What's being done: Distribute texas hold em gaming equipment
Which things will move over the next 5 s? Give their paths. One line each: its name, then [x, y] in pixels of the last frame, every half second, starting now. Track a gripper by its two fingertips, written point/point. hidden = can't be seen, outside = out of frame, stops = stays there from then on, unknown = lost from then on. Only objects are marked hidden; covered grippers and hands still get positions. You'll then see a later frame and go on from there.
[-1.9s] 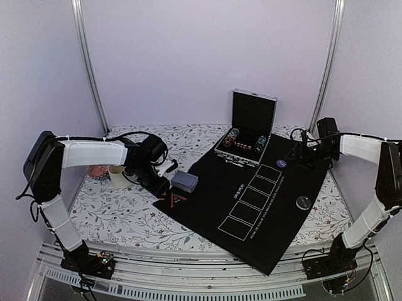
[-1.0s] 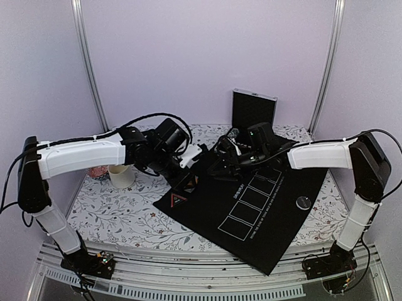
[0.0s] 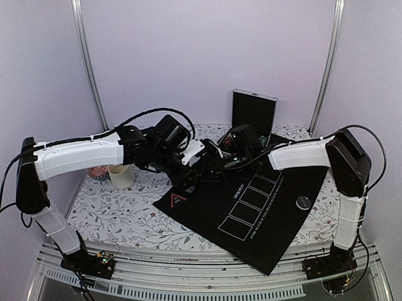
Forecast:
robot's left gripper: [186, 167]/[198, 183] [162, 160]/[180, 176] [149, 163]/[168, 175] [149, 158]/[167, 171] [148, 128]/[170, 139] [149, 138]/[169, 148] [150, 140]/[169, 151] [150, 143]/[169, 153] [150, 144]/[170, 154] stops
robot's right gripper: [196, 178]/[196, 178] [221, 173]/[221, 174] [217, 180]/[222, 183] [220, 160]/[238, 161] [247, 127]/[266, 118] [251, 135]/[266, 124] [254, 143]/[263, 135] [258, 150]/[265, 143] [260, 150]/[264, 145] [259, 151]/[263, 147] [257, 154]/[263, 147]

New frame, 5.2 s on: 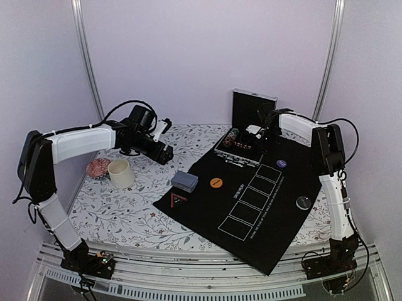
black poker chip stack: hidden hidden hidden hidden hidden hidden [259, 142] [257, 135] [230, 164] [213, 193] [211, 199]
robot's left gripper: [152, 146]/[171, 157] [152, 148]/[171, 158] [153, 148]/[171, 159] [153, 150]/[172, 160] [153, 151]/[172, 161] [153, 151]/[172, 161] [154, 151]/[173, 161] [156, 146]/[174, 157] [160, 142]/[177, 154] [167, 146]/[183, 160] [179, 159]/[190, 180]
robot's right gripper: [257, 153]/[263, 146] [258, 152]/[263, 146] [257, 154]/[261, 149] [254, 151]/[260, 144] [256, 152]/[259, 146] [257, 151]/[260, 147] [256, 136]/[259, 133] [256, 124]/[260, 122] [224, 170]/[228, 171] [210, 194]/[214, 195] [209, 199]/[213, 200]

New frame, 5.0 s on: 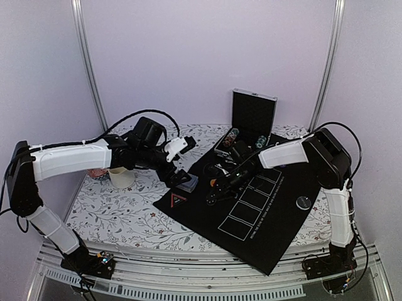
robot's left gripper: [179, 159]/[190, 180] [203, 184]/[205, 208] [214, 190]/[212, 208] [214, 195]/[211, 208] [214, 195]/[212, 205] [213, 196]/[212, 205] [214, 198]/[212, 206] [216, 197]/[214, 208] [217, 190]/[214, 209] [204, 148]/[207, 175] [148, 147]/[164, 159]
robot's right gripper: [209, 199]/[213, 200] [212, 199]/[214, 201] [212, 199]/[214, 202] [212, 199]/[214, 202] [211, 197]/[215, 202] [211, 196]/[218, 200] [220, 190]/[229, 195] [236, 185]/[247, 188] [239, 176]/[257, 178] [244, 123]/[262, 120] [235, 135]/[245, 129]

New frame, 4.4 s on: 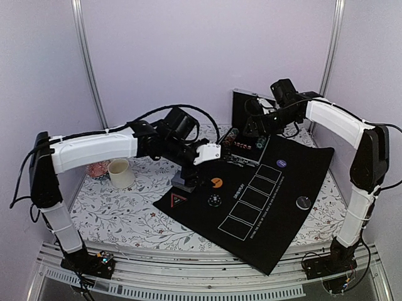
red poker chip stack: [230, 139] hidden hidden hidden hidden hidden hidden hidden hidden [246, 117] [280, 143]
robot's left gripper: [214, 159]/[213, 185] [150, 143]/[166, 156] [148, 149]/[164, 160] [147, 148]/[164, 159] [147, 149]/[164, 159] [149, 150]/[165, 160] [150, 151]/[166, 161] [150, 151]/[166, 162] [150, 151]/[166, 161] [150, 151]/[165, 161] [153, 149]/[167, 159]
robot's right gripper: [244, 134]/[263, 132] [238, 132]/[250, 127] [226, 144]/[234, 136] [224, 144]/[230, 136] [223, 145]/[228, 138] [224, 147]/[230, 138] [225, 148]/[230, 140] [224, 147]/[227, 142] [225, 137]/[228, 133] [240, 110]/[245, 107] [280, 143]/[284, 145]

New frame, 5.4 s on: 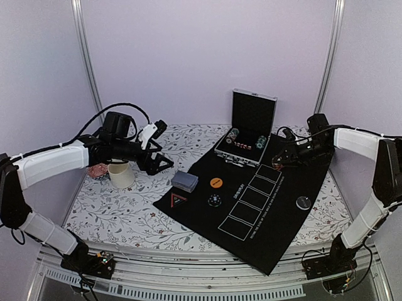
red poker chip stack: [278, 163] [256, 179] [231, 191] [210, 200] [208, 196] [207, 194] [207, 193] [207, 191] [207, 191] [205, 193] [203, 191]
robot's left gripper: [161, 149]/[173, 164] [172, 158]/[180, 180] [190, 173]/[192, 203] [207, 186]/[207, 211] [208, 187]/[209, 204] [208, 189]/[208, 200] [208, 189]/[209, 201] [209, 188]/[210, 198] [209, 188]/[210, 198] [208, 191]/[209, 201] [201, 188]/[203, 197]
robot's right gripper: [274, 161]/[278, 163] [254, 177]/[257, 180] [223, 196]/[226, 198] [207, 196]/[210, 199] [205, 193]/[207, 196] [204, 192]/[206, 195] [204, 192]/[206, 195] [203, 191]/[205, 194] [203, 191]/[206, 193] [205, 190]/[210, 194] [220, 176]/[227, 181]

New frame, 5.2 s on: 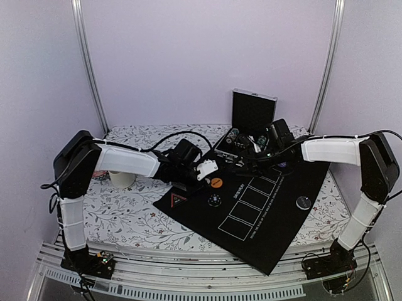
robot's left gripper: [205, 180]/[208, 189] [204, 180]/[208, 187] [205, 180]/[208, 188] [205, 181]/[209, 190] [204, 179]/[210, 193] [203, 167]/[211, 184] [187, 155]/[197, 172] [177, 156]/[187, 173] [177, 157]/[187, 174] [178, 161]/[188, 177] [178, 163]/[188, 179]
robot's right gripper: [229, 169]/[237, 173] [237, 171]/[245, 174] [237, 170]/[245, 174] [240, 171]/[249, 174] [241, 170]/[250, 173] [257, 130]/[267, 129] [259, 136]/[267, 132] [260, 145]/[265, 141] stops

